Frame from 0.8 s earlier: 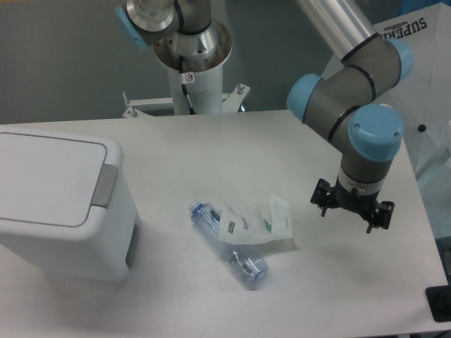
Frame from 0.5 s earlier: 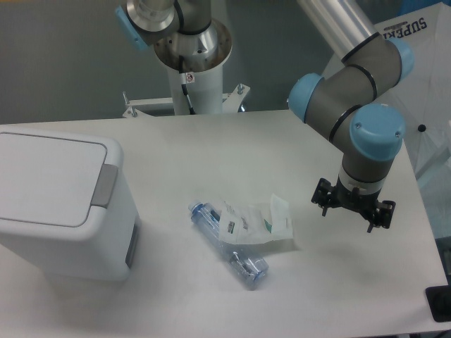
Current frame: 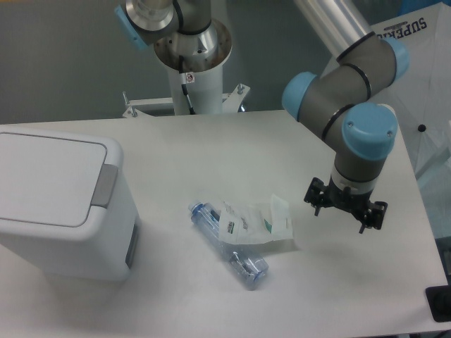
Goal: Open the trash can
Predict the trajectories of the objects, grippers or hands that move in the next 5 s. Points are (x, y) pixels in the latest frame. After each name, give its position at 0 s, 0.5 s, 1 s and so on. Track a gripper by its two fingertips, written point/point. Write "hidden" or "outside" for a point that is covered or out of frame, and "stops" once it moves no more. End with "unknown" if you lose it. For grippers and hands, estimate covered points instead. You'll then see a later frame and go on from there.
gripper: (363, 231)/(321, 215) (338, 222)/(298, 205) (298, 223)/(254, 208) (236, 218)/(187, 204) (187, 211)/(134, 193) (162, 207)/(110, 187) (152, 207)/(102, 187) (152, 209)/(102, 189) (153, 212)/(103, 192) (156, 210)/(104, 189) (241, 227)/(187, 214)

